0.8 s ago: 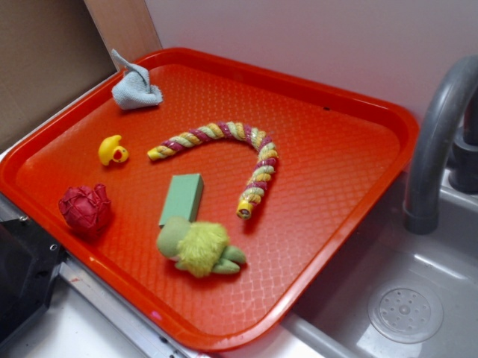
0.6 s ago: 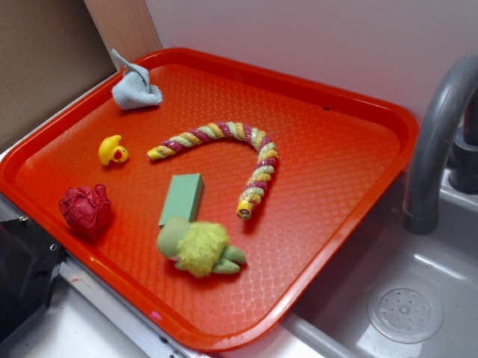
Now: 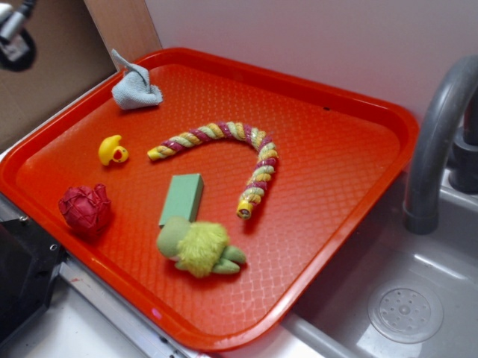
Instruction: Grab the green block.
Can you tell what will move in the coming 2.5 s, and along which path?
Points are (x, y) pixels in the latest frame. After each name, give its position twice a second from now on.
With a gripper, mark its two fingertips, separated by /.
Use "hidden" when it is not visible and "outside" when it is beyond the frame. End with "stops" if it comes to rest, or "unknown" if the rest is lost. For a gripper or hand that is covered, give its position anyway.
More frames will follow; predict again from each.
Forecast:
robot's right gripper: outside/(21, 48) (56, 110)/(114, 109) (132, 158)/(188, 159) (169, 195)/(223, 202) (184, 199)/(230, 205) (172, 187)/(206, 197)

